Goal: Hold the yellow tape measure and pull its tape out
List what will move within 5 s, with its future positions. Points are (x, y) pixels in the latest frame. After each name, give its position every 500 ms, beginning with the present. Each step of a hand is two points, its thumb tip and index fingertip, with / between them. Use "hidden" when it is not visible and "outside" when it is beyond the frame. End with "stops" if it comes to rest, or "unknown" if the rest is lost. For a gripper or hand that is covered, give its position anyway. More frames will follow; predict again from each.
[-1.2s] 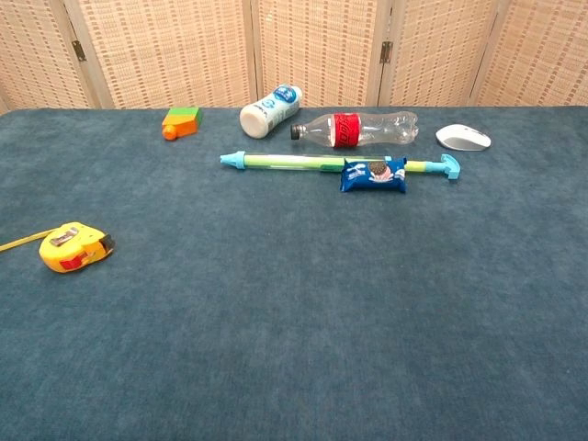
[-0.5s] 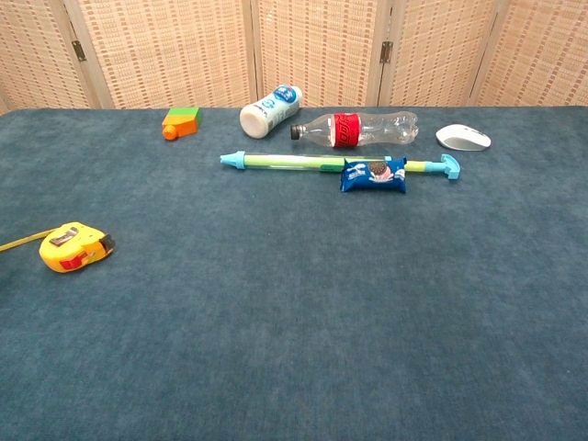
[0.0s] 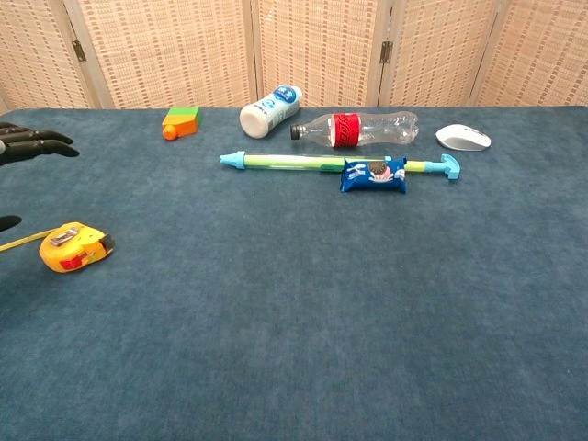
yellow tape measure: (75, 247) (75, 247) (75, 247) (75, 247) (77, 247) (83, 244) (101, 220) (162, 162) (223, 123) (255, 121) (261, 124)
left robot hand: (20, 220)/(78, 153) (34, 242)/(93, 184) (41, 261)/(101, 208) (39, 264)/(97, 216) (42, 266)/(94, 228) (54, 262)/(98, 225) (75, 240)/(116, 198) (134, 187)/(171, 137) (195, 150)/(228, 95) (228, 151)/(256, 93) (235, 153)/(264, 95)
right robot hand: outside outside outside outside outside outside outside outside (426, 108)/(409, 78) (353, 103)/(346, 81) (302, 108)/(298, 89)

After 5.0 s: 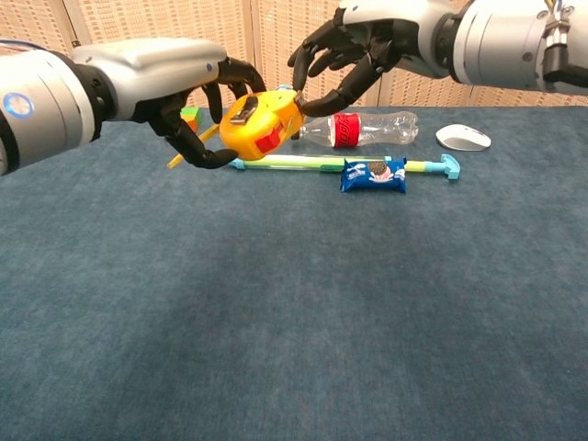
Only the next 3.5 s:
yellow tape measure: (261, 124) (261, 126) (259, 128) (256, 131) (241, 136) (220, 147) (193, 168) (184, 172)
left robot hand: (235, 153)/(264, 95) (236, 155)/(265, 97) (234, 156)/(261, 99) (231, 158)/(258, 101) (217, 164)/(242, 109) (198, 174)/(220, 121) (171, 194)/(192, 145) (162, 197)/(183, 150)
right robot hand: (302, 108)/(298, 89) (302, 115)/(299, 98) (305, 121)/(305, 107) (308, 121)/(312, 108) (325, 113)/(330, 101) (358, 101)/(364, 89) (449, 75)/(458, 60) (536, 39)/(550, 20)

